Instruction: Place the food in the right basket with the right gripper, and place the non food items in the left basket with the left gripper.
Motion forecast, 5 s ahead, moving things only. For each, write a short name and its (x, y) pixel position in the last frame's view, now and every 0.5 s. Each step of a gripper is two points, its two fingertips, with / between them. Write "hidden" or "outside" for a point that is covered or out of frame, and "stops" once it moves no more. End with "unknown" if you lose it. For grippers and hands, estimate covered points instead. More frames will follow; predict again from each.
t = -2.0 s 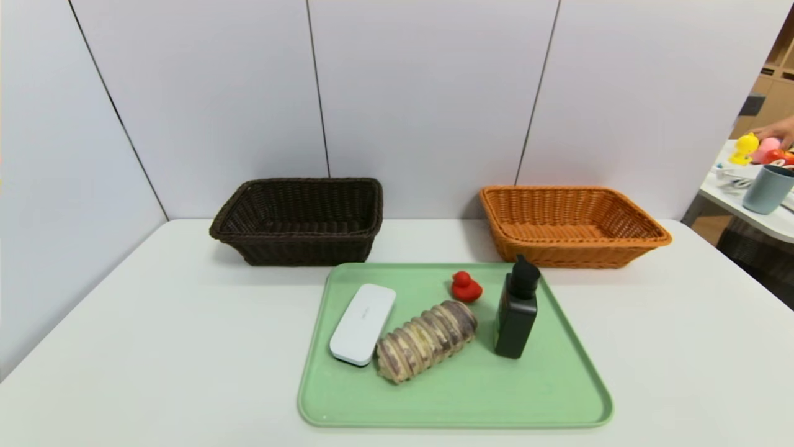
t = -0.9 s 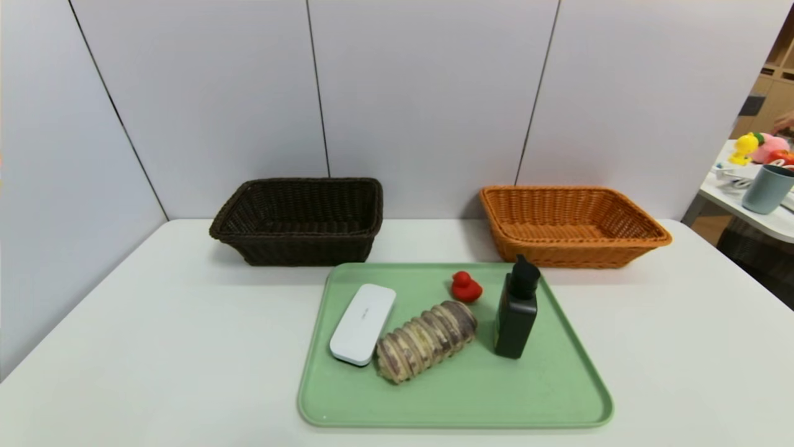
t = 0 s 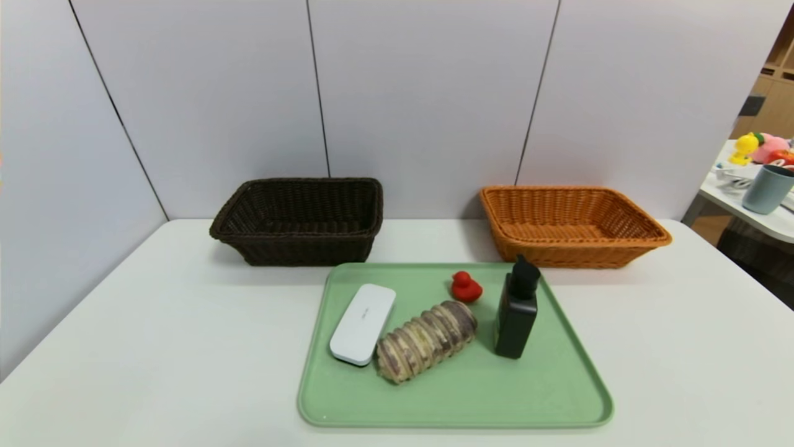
left gripper: outside outside outside (213, 314)/(150, 290) (319, 312)/(258, 280) (405, 304)/(348, 272) (422, 299)/(361, 273) (421, 308)/(351, 285) (412, 303)/(342, 284) (408, 311)/(336, 293) (403, 319)/(334, 304)
right gripper: outside (778, 428)/(793, 397) (721, 389)/(758, 361) (663, 351)/(720, 325) (638, 359)/(693, 331) (635, 363)/(690, 337) (639, 360)/(694, 334) (642, 367)/(697, 341) (644, 370)/(700, 344) stops

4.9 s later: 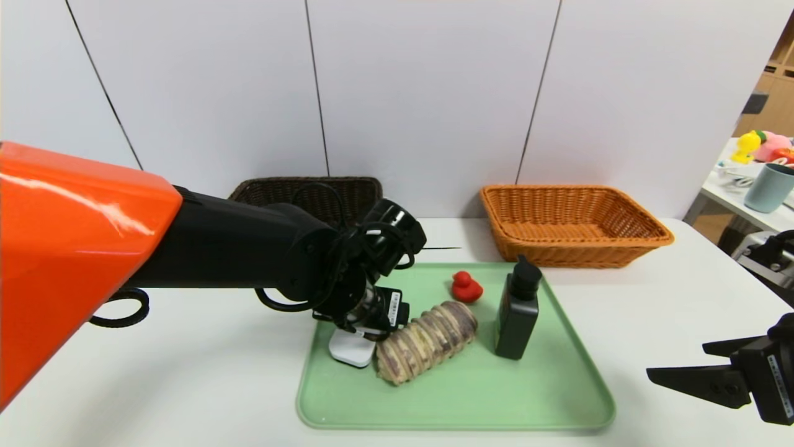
white flat case: (363, 324) (363, 325) (364, 321) (346, 277) (321, 219) (292, 177) (290, 178) (292, 184) (293, 187) (295, 201) (296, 223)
left gripper: (408, 315)/(331, 300) (387, 328)/(341, 314) (387, 324)/(342, 311) (371, 279)/(327, 264) (349, 220)/(307, 203) (317, 182)/(280, 166) (307, 188)/(279, 165) (303, 197)/(281, 169) (304, 201)/(283, 173) (306, 215)/(284, 185) (308, 219)/(280, 181)
right gripper: (646, 372)/(702, 346) (646, 374)/(703, 349) (647, 371)/(703, 346) (651, 369)/(706, 343) (655, 367)/(710, 341) (659, 366)/(715, 340) (654, 364)/(707, 337) (648, 365)/(700, 337) (640, 365)/(692, 340) (634, 367)/(686, 343) (631, 364)/(684, 340)

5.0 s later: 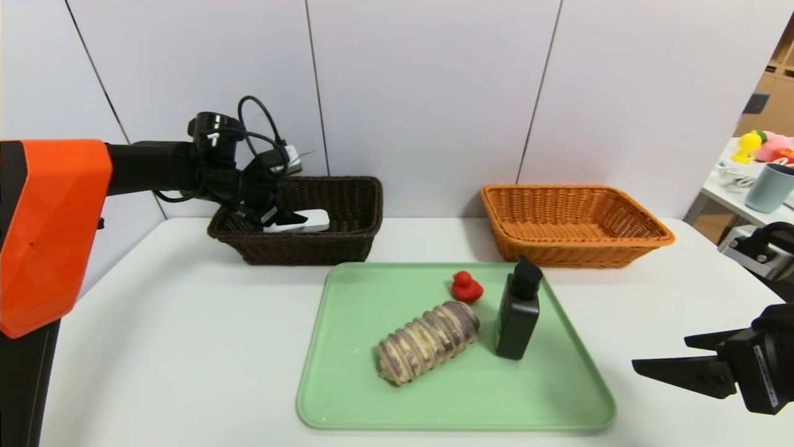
left gripper: (308, 219)/(280, 181) (301, 197)/(270, 164) (294, 188)/(254, 159) (286, 229)/(239, 199) (275, 284)/(229, 251) (262, 318)/(223, 283) (258, 327)/(221, 289) (254, 335)/(219, 294) (252, 345)/(218, 301) (252, 352)/(219, 308) (255, 356)/(222, 309)
right gripper: (631, 364)/(684, 340) (633, 362)/(685, 338) (635, 358)/(687, 333) (626, 343)/(675, 315) (596, 308)/(642, 278) (545, 256)/(589, 226) (478, 275)/(527, 244) (410, 295)/(465, 262) (369, 322)/(428, 287) (359, 337)/(430, 303) (348, 331)/(439, 307)

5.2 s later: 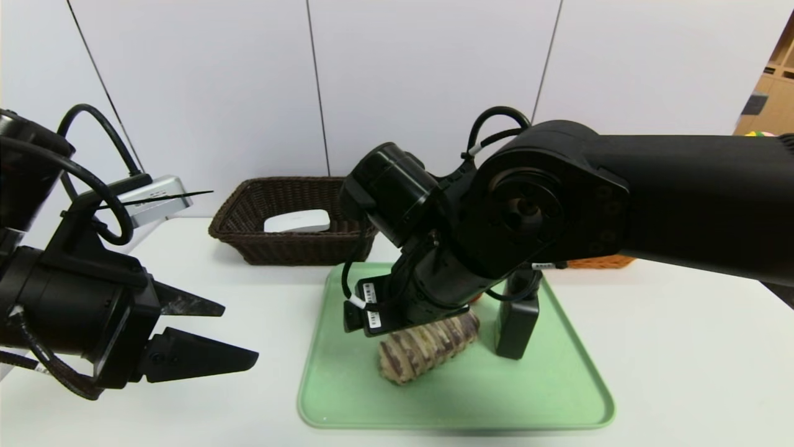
striped bread roll: (428, 343) (428, 343) (428, 343) (428, 343) (428, 343) (429, 343) (429, 343) (418, 291) (438, 215) (507, 175) (567, 185)
left gripper: (258, 356)/(225, 309) (265, 359)/(233, 310) (267, 360)/(236, 312) (267, 366)/(236, 316) stops
right gripper: (346, 327)/(444, 308) (351, 304)/(456, 314) (373, 318)/(469, 333) (380, 320)/(468, 341) (388, 322)/(466, 345) (396, 324)/(460, 342) (404, 325)/(455, 339) (393, 273)/(444, 288) (416, 199)/(464, 216) (492, 156)/(531, 176) (555, 165)/(587, 189)

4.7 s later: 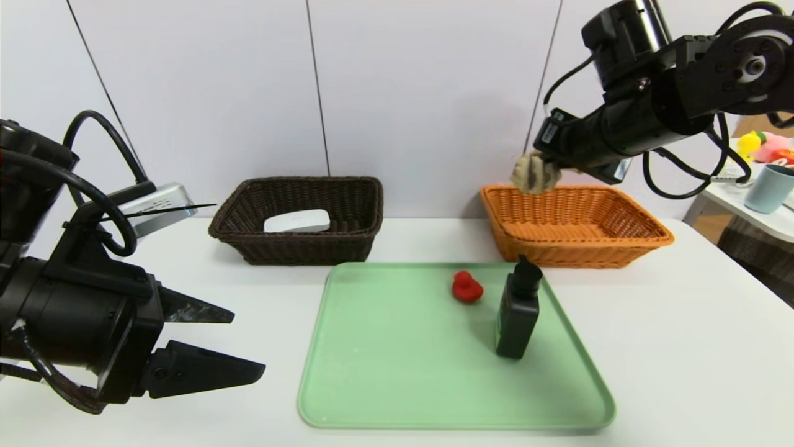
striped bread roll: (546, 168) (585, 200) (586, 212) (583, 218) stops
left gripper: (266, 369)/(234, 317) (269, 365)/(238, 314) (272, 366)/(241, 316) (273, 366)/(242, 315) (273, 361)/(243, 306) (274, 351)/(245, 295) (292, 352)/(263, 292) (357, 357)/(319, 295) (432, 340)/(382, 283) (485, 333)/(427, 286) (528, 344)/(457, 310)
right gripper: (535, 149)/(568, 170) (573, 179)/(603, 206) (569, 193)/(607, 216) (563, 193)/(610, 217) (570, 178)/(625, 207) (595, 170)/(663, 203) (643, 200)/(727, 231) (690, 253)/(782, 274) (700, 306)/(786, 307) (681, 335)/(756, 291) (656, 325)/(723, 282)

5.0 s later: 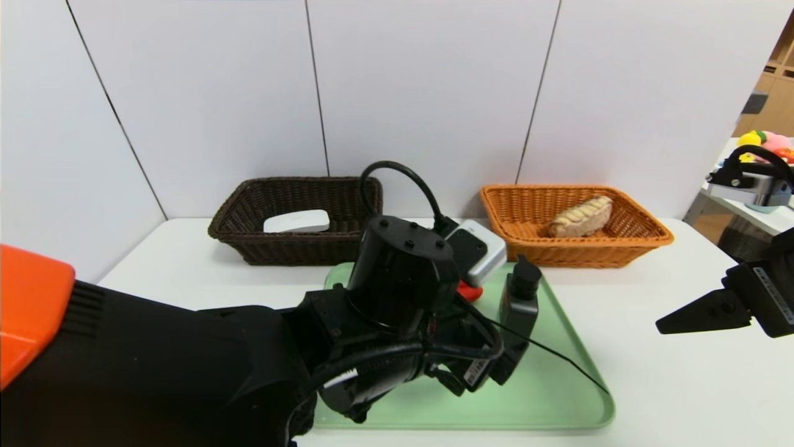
black pump bottle: (517, 310) (517, 310) (517, 310) (517, 310) (517, 310) hidden hidden (511, 281) (443, 218) (364, 162) (340, 172)
left gripper: (528, 344)/(457, 310) (542, 362)/(463, 332) (556, 380)/(469, 354) (567, 371)/(483, 345) (563, 348)/(482, 325) (550, 334)/(489, 319) (536, 322)/(499, 314) (529, 299)/(493, 292) (458, 231)/(425, 224) (378, 177)/(348, 168) (353, 184)/(326, 177)
right gripper: (656, 325)/(723, 282) (645, 317)/(714, 274) (634, 309)/(705, 267) (613, 291)/(682, 257) (616, 293)/(687, 259) (619, 294)/(691, 261) (622, 296)/(695, 262) (627, 300)/(702, 267) (629, 300)/(706, 267) (623, 303)/(697, 270) (620, 306)/(691, 274)

